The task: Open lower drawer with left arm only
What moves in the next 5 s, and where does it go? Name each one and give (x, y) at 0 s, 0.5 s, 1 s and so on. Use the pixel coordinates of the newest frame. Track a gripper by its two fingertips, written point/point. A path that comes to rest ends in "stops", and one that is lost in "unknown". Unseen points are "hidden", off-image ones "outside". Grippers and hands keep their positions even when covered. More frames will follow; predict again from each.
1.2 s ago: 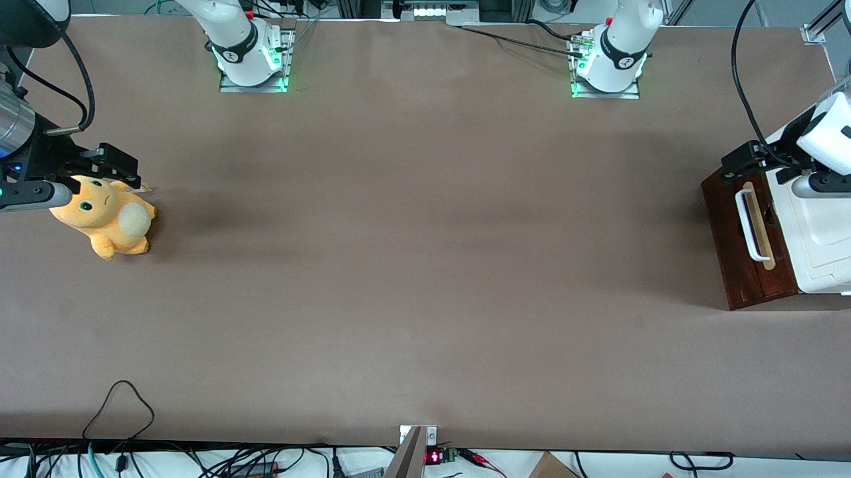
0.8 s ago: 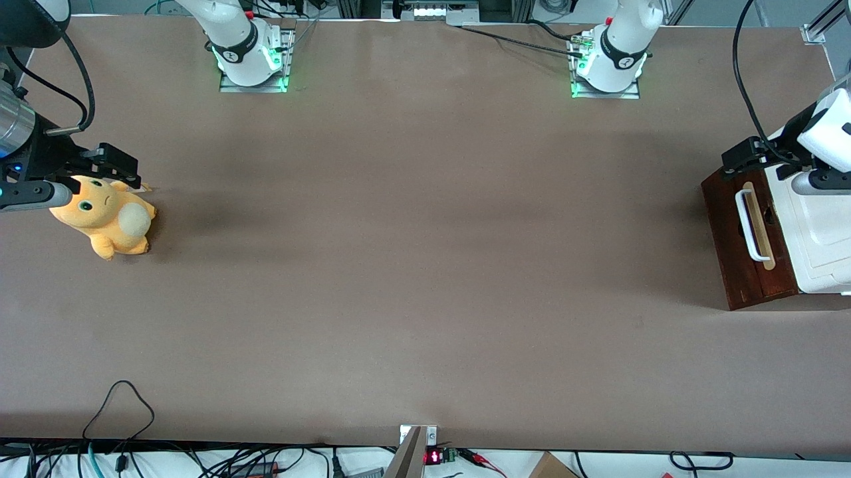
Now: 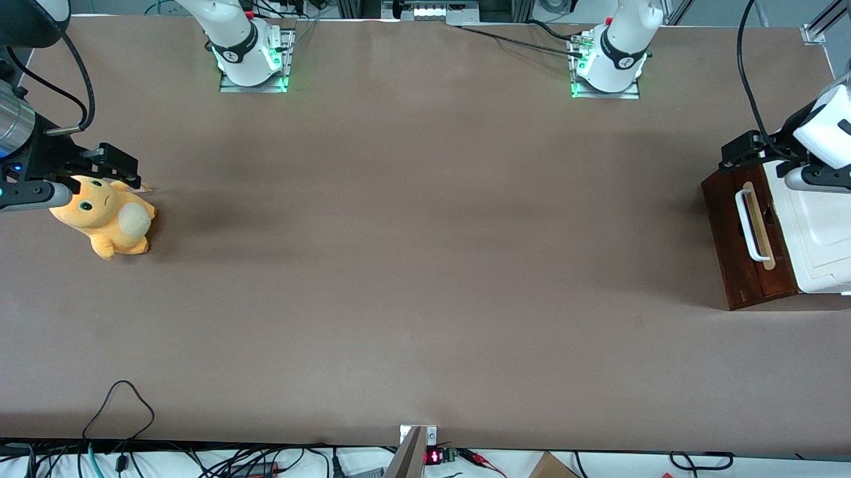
gripper: (722, 170)/(775, 173) (725, 170)/(779, 174) (716, 178)/(779, 171) (700, 199)/(749, 185) (699, 214)/(735, 200) (719, 218)/(751, 207) (718, 217)/(744, 205) (729, 223)/(756, 211) (735, 228)/(762, 218) (744, 225)/(766, 216) (751, 222)/(764, 217)

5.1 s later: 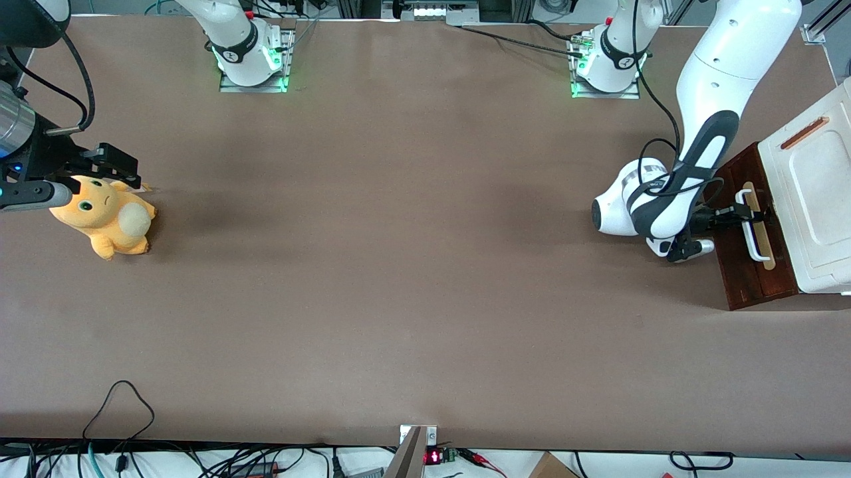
wooden drawer with white handle: (787, 223) (787, 223) (783, 223) (763, 224) (745, 224) stops
gripper: (751, 222)/(764, 217) (755, 221)/(762, 218) (756, 220)/(761, 218) (722, 223)/(727, 221) (707, 225)/(715, 221) (694, 234)/(724, 223) (671, 230)/(715, 217) (673, 208)/(727, 197) (700, 194)/(754, 192) (696, 190)/(750, 192) (691, 189)/(743, 192)

